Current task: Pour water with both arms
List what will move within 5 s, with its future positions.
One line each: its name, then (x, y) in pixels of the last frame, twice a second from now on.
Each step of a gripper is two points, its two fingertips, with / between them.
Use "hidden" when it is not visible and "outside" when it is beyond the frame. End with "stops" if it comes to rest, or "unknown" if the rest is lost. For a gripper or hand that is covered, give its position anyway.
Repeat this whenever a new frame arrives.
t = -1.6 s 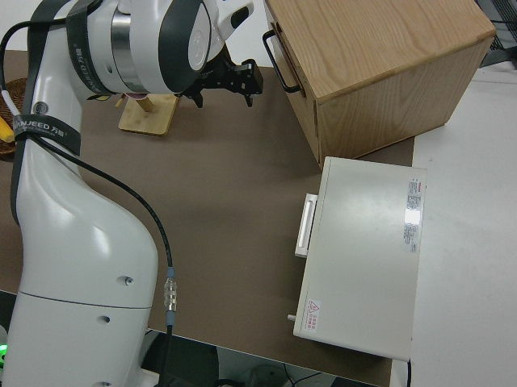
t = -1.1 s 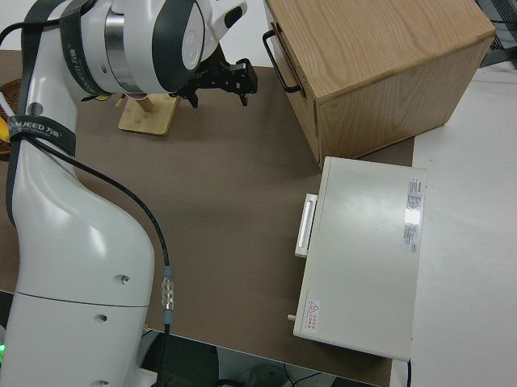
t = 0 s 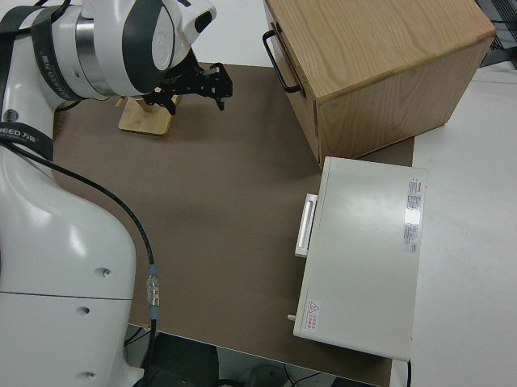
pink mug: (141, 79) (141, 79) (141, 79) hidden hidden hidden hidden hidden hidden hidden (177, 122)
right gripper: (173, 114)/(222, 110) (156, 107)/(196, 105) (139, 100)/(170, 100) (142, 83)/(172, 82) (144, 73)/(170, 71) (146, 73)/(164, 72) (149, 75)/(158, 74) (159, 71)/(168, 70) (169, 70)/(178, 69) (186, 94)/(196, 93) (184, 121)/(193, 120)

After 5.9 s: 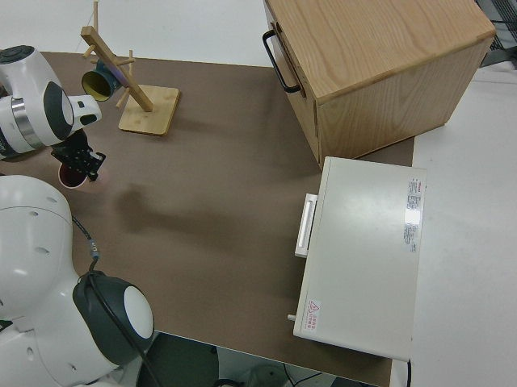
pink mug: (78, 173) (75, 177) (71, 180) (69, 183) (69, 183) (69, 183) (69, 183) (69, 183) (69, 183) hidden hidden
right gripper: (85, 179)/(94, 180) (82, 183)/(91, 184) (80, 186)/(89, 188) (79, 188)/(88, 190) (97, 169)/(116, 173) (115, 151)/(144, 157) (136, 136)/(174, 143) (169, 133)/(209, 137) (192, 130)/(235, 132) (202, 126)/(246, 127) (200, 119)/(245, 119)

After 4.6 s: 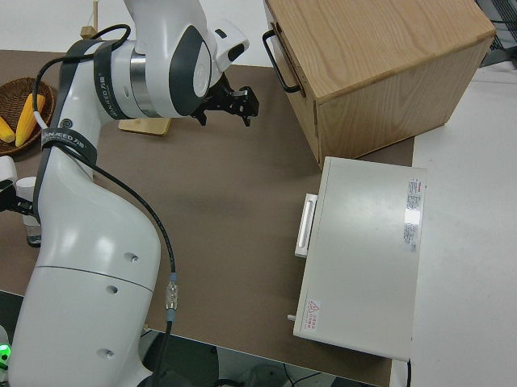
clear bottle with white top: (33, 211) hidden hidden hidden hidden hidden (24, 176) (17, 172) (10, 168) (2, 164) hidden
right gripper: (204, 125)/(248, 126) (199, 117)/(245, 117) (195, 109)/(241, 109) (192, 103)/(239, 102) stops
left gripper: (38, 213)/(44, 198) (36, 206)/(43, 190) (35, 198)/(41, 183) (33, 193)/(39, 177) (31, 191)/(37, 175) (30, 190)/(36, 173) (21, 190)/(28, 173) outside outside outside outside

